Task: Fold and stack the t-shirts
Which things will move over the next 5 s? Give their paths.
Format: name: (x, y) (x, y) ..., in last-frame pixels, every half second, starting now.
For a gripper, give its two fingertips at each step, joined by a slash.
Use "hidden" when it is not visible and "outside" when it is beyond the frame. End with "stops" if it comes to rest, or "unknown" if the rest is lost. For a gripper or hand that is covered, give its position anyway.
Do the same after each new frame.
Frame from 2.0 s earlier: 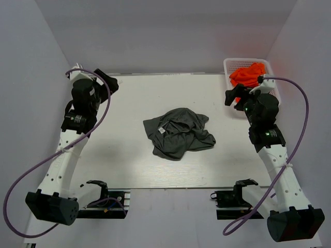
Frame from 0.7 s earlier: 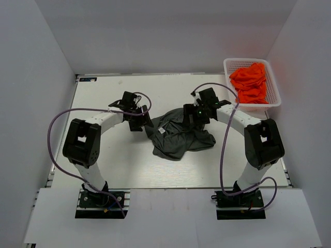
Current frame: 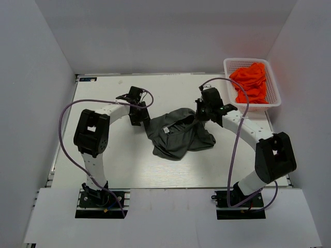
dark grey t-shirt: (179, 133) (179, 133) (176, 98) (177, 96) (188, 98) (178, 119) (171, 127) (167, 103) (167, 100) (167, 100) (165, 99)
robot's left gripper: (140, 125)/(150, 122) (148, 122)/(148, 122) (120, 70)/(120, 70) (81, 65)/(81, 65) (43, 75)/(43, 75) (88, 86)/(88, 86) (111, 102)/(111, 102) (104, 93)/(117, 84) (127, 105)/(142, 100) (151, 126)/(166, 127) (154, 125)/(156, 125)
robot's right gripper: (197, 116)/(197, 116) (199, 115)/(199, 115) (223, 79)/(223, 79) (262, 62)/(262, 62) (315, 67)/(315, 67) (254, 84)/(254, 84) (223, 96)/(223, 96) (204, 68)/(219, 68) (195, 88)/(211, 83) (189, 115)/(201, 112) (194, 110)/(194, 110)

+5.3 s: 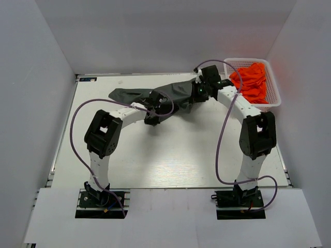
dark grey t-shirt: (163, 98) (165, 109) (161, 115) (159, 118) (157, 118) (155, 118) (162, 112) (171, 96) (182, 105) (175, 136) (169, 154)
robot's left gripper: (154, 125)/(154, 125) (144, 135)/(144, 135) (143, 140)/(143, 140) (142, 141)/(142, 141) (140, 141)/(140, 141) (140, 136)/(140, 136) (130, 94)/(130, 94) (93, 71)/(93, 71) (72, 75)/(72, 75) (114, 91)/(114, 91) (135, 115)/(135, 115)
robot's right gripper: (190, 101)/(190, 101) (188, 84)/(193, 84) (193, 97)/(205, 96) (185, 119)/(195, 116) (197, 127)/(208, 126) (199, 124)/(199, 124) (212, 95)/(212, 95) (256, 63)/(256, 63) (298, 68)/(298, 68) (238, 91)/(238, 91) (213, 117)/(213, 117)

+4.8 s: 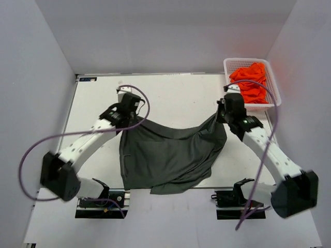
dark grey t-shirt: (170, 154) (169, 153) (169, 153) (169, 153) (169, 153) (169, 153) (169, 146) (172, 135) (176, 128) (180, 123) (176, 139)
robot's left gripper: (129, 116)/(129, 116) (128, 110)/(144, 108) (121, 133)/(138, 129) (125, 141)/(137, 137) (128, 141)/(133, 139) (131, 141)/(131, 141) (124, 113)/(124, 113) (100, 84)/(100, 84) (69, 74)/(69, 74) (59, 79)/(59, 79) (82, 83)/(82, 83)
robot's right gripper: (218, 113)/(218, 113) (211, 113)/(211, 113) (211, 116)/(211, 116) (213, 118)/(213, 118) (213, 116)/(213, 116) (214, 116)/(214, 116) (221, 109)/(221, 109) (254, 74)/(254, 74) (288, 60)/(288, 60) (314, 73)/(314, 73) (269, 76)/(269, 76)

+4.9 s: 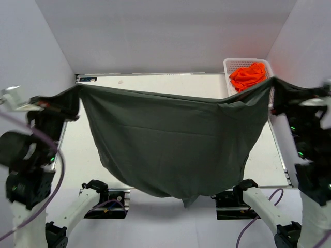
dark grey t-shirt: (177, 138) (172, 140) (170, 129) (168, 124) (168, 124) (167, 124) (163, 123) (160, 122) stops
robot's left gripper: (79, 83)/(79, 83) (113, 95)/(113, 95) (121, 88)/(121, 88) (111, 91)/(123, 82) (121, 94)/(134, 87) (125, 102)/(138, 95) (117, 104)/(130, 97) (113, 105)/(127, 99) (115, 92)/(129, 86) (114, 134)/(129, 126) (110, 151)/(123, 141)
robot's right gripper: (274, 76)/(274, 76) (228, 85)/(228, 85) (212, 75)/(212, 75) (192, 73)/(206, 70) (196, 85)/(211, 85) (199, 107)/(214, 109) (189, 103)/(203, 105) (197, 102)/(211, 104) (195, 99)/(210, 99) (208, 134)/(222, 136) (203, 135)/(215, 138)

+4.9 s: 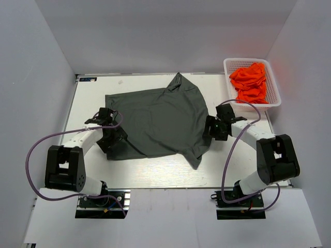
dark grey t-shirt: (160, 122) (160, 123) (158, 127) (155, 133) (153, 136) (146, 136) (145, 136) (146, 134) (152, 132) stops
robot's left gripper: (112, 151)/(125, 140) (108, 157)/(111, 154) (105, 151)/(105, 151) (102, 164)/(116, 153) (110, 134)/(123, 124) (112, 134)/(125, 125) (113, 135)/(125, 125) (113, 131)/(126, 122) (113, 126)/(126, 117) (113, 124)/(126, 116) (106, 121)/(120, 113)
robot's right gripper: (203, 136)/(216, 138) (203, 132)/(212, 135) (208, 134)/(208, 134) (209, 134)/(209, 134) (202, 124)/(202, 124) (165, 142)/(173, 141) (184, 137)/(195, 136) (198, 149)/(198, 149) (216, 156)/(216, 156) (211, 146)/(227, 153) (180, 112)/(195, 113)

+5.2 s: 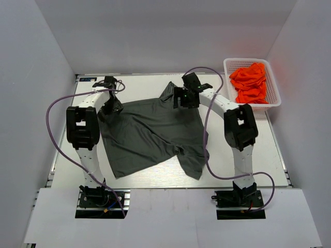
dark grey t-shirt: (154, 132) (161, 123) (167, 115) (167, 115) (167, 115) (167, 115) (167, 114) (167, 114) (168, 130) (168, 125) (168, 119)
robot's left gripper: (103, 122)/(117, 114) (106, 112)/(120, 105) (119, 91)/(132, 87) (107, 88)/(121, 80) (105, 149)/(117, 139) (111, 146)/(113, 144) (114, 144)/(114, 144) (111, 138)/(111, 138) (110, 155)/(110, 155) (110, 134)/(110, 134) (114, 116)/(114, 116)
robot's right gripper: (175, 107)/(189, 107) (182, 102)/(195, 104) (196, 89)/(209, 90) (186, 89)/(200, 88) (201, 136)/(216, 140) (201, 149)/(216, 154) (201, 156)/(205, 158) (207, 148)/(207, 148) (211, 172)/(211, 172) (207, 144)/(207, 144) (211, 128)/(211, 128)

